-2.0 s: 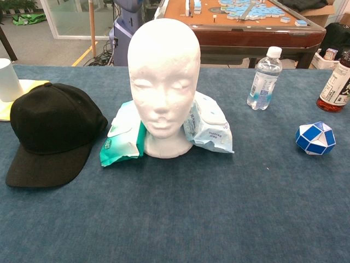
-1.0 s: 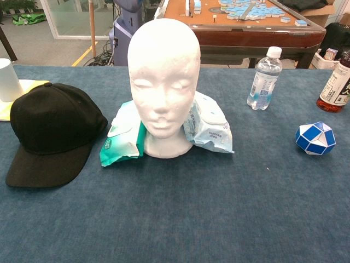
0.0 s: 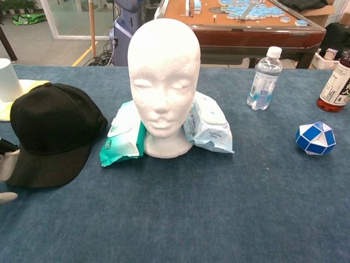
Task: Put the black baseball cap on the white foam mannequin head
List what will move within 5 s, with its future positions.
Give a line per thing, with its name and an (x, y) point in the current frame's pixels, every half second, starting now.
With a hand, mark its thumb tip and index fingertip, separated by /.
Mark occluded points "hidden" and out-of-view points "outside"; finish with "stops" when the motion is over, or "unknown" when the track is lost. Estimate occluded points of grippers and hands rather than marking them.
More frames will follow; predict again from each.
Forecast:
black baseball cap: (54, 134) (54, 134) (54, 134) (56, 130) (60, 121) (63, 114) (65, 108) (68, 103) (72, 104) (72, 100) (65, 90)
white five-fingered robot hand: (16, 196)/(4, 180) (19, 198)/(5, 183) (21, 194)/(8, 180) (21, 184)/(9, 169) (24, 171)/(19, 150) (26, 159)/(24, 137) (26, 145)/(24, 131) (27, 136)/(27, 126) (33, 135)/(34, 127) (30, 125)/(31, 119) (17, 103)/(21, 99)

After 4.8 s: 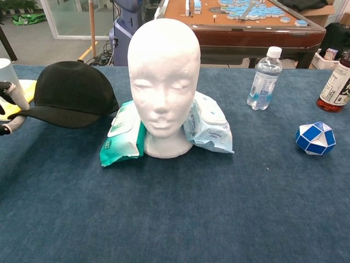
black baseball cap: (69, 95) (59, 83) (34, 80) (24, 67) (30, 45) (46, 27) (89, 15) (118, 13) (140, 15) (149, 21) (152, 36)
white five-fingered robot hand: (25, 116)/(27, 109) (7, 84)/(12, 84) outside outside outside outside outside outside outside outside (129, 12)/(129, 9)

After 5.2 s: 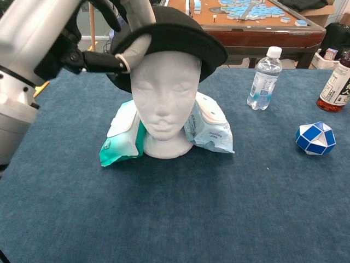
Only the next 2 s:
black baseball cap: (165, 47) (165, 58) (161, 62) stops
white five-fingered robot hand: (148, 36)/(148, 27) (149, 87)/(152, 78) (138, 130)/(160, 63) (87, 140)/(106, 58) (15, 133)/(22, 54)

